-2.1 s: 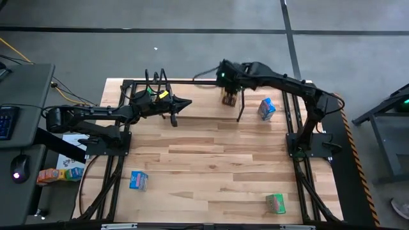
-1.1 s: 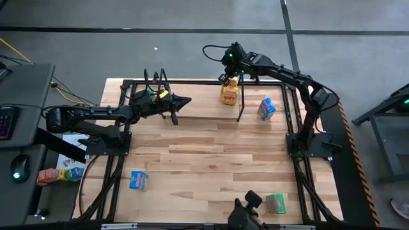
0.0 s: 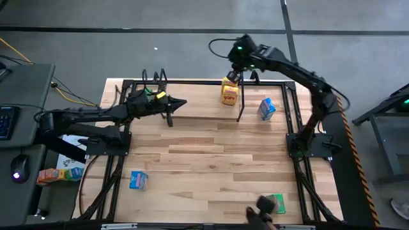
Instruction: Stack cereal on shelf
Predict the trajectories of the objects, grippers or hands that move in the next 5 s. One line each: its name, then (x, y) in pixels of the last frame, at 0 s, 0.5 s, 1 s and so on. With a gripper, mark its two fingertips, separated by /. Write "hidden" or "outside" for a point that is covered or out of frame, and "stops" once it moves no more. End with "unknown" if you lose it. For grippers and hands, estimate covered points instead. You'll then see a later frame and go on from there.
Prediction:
green cereal box: (149, 100) (149, 100) (149, 100) (149, 100) (149, 100) (148, 100) (147, 86) (172, 86) (196, 85) (207, 85) (211, 86)
robot's left gripper: (187, 101)/(187, 101) (170, 95)/(170, 95) (145, 80)/(152, 83) (139, 85)/(149, 88) (141, 91)/(151, 93) (143, 92)/(149, 93) (142, 82)/(144, 83) (156, 64)/(157, 65) (193, 82)/(194, 84) (211, 82)/(211, 84) (213, 85)/(213, 87)
robot's right gripper: (233, 66)/(233, 66) (255, 81)/(255, 81) (260, 86)/(260, 86) (255, 88)/(255, 88) stops

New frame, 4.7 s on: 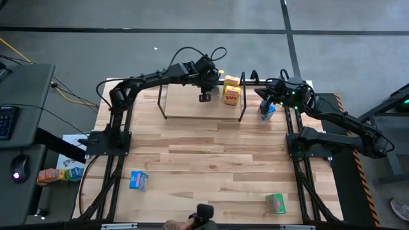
robot's left gripper: (213, 85)/(213, 87) (213, 84)/(213, 87) (213, 83)/(213, 89) (213, 80)/(212, 87) (215, 77)/(215, 84) (215, 68)/(216, 77) (209, 77)/(209, 85) (172, 86)/(173, 94) (172, 92)/(172, 99) (172, 93)/(173, 100) (174, 95)/(175, 102)
robot's right gripper: (255, 90)/(255, 90) (255, 91)/(255, 91) (255, 91)/(255, 91) (255, 91)/(255, 91) (255, 91)/(255, 91) (255, 90)/(255, 90) (255, 90)/(255, 90) (251, 86)/(255, 82) (243, 104)/(247, 98) (272, 147)/(283, 143) (272, 186)/(285, 183)

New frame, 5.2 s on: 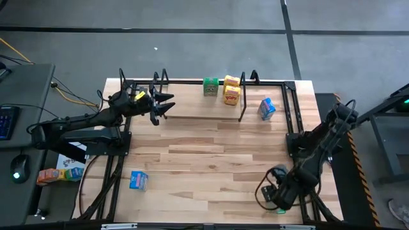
green cereal box: (275, 204) (275, 204) (275, 204) (279, 204) (248, 179) (217, 122) (212, 106) (212, 103) (209, 100) stops
robot's right gripper: (272, 196)/(286, 192) (270, 201)/(283, 198) (274, 204)/(287, 199) (277, 203)/(284, 200) (253, 187)/(257, 183) (217, 130)/(219, 125) (216, 101)/(219, 96) (212, 104)/(215, 99) (206, 102)/(208, 97) (208, 100)/(212, 91) (215, 98)/(218, 88)

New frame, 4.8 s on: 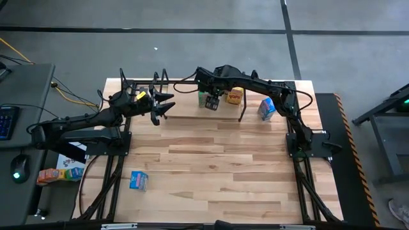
robot's right gripper: (212, 99)/(216, 89) (205, 100)/(207, 92) (191, 96)/(191, 96) (194, 90)/(194, 90) (223, 79)/(223, 79) (255, 80)/(255, 80) (252, 90)/(252, 90) (244, 90)/(244, 90) (242, 90)/(242, 90) (242, 91)/(242, 91) (241, 95)/(241, 95)

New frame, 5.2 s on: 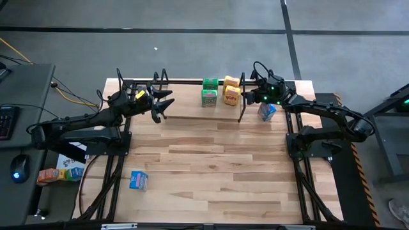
robot's left gripper: (173, 92)/(174, 99) (172, 91)/(174, 98) (172, 91)/(174, 97) (172, 91)/(174, 98) (172, 91)/(174, 98) (172, 91)/(174, 98) (172, 91)/(174, 97) (173, 92)/(175, 99) (176, 103)/(176, 111) (175, 134)/(170, 142) (165, 167)/(160, 175)
robot's right gripper: (241, 93)/(241, 93) (245, 87)/(245, 87) (245, 87)/(245, 87) (234, 100)/(234, 100) (237, 99)/(237, 99) (239, 95)/(239, 95) (237, 94)/(237, 94) (255, 95)/(255, 95) (258, 101)/(261, 99) (254, 106)/(258, 102) (254, 105)/(258, 102)

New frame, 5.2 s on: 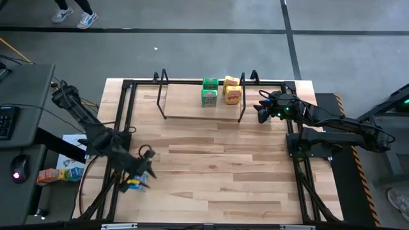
robot's left gripper: (156, 178)/(150, 187) (141, 185)/(136, 194) (137, 197)/(138, 201) (143, 193)/(147, 194) (151, 186)/(153, 189) (155, 181)/(158, 184) (160, 175)/(163, 179) (163, 175)/(166, 179) (144, 185)/(150, 187) (129, 181)/(139, 185) (130, 180)/(141, 184)

